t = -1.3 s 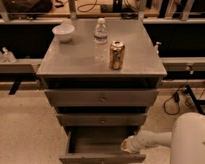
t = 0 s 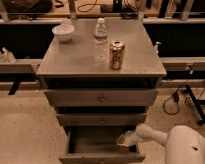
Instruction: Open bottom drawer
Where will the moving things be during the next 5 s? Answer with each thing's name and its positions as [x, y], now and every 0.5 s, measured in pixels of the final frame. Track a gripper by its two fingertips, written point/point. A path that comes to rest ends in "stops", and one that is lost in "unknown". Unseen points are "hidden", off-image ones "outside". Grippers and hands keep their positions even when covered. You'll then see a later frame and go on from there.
grey drawer with round knob: [102, 144] [102, 144] [102, 144] [102, 144] [102, 144] [102, 145] [102, 146] [102, 147] [102, 148] stops
robot gripper with yellow fingers: [117, 142]/[117, 144] [114, 146]/[115, 148] [113, 147]/[114, 149] [113, 147]/[113, 149] [112, 148]/[113, 150] [113, 150]/[114, 152] [113, 153]/[114, 155] [113, 154]/[114, 156] [112, 155]/[113, 157] stops

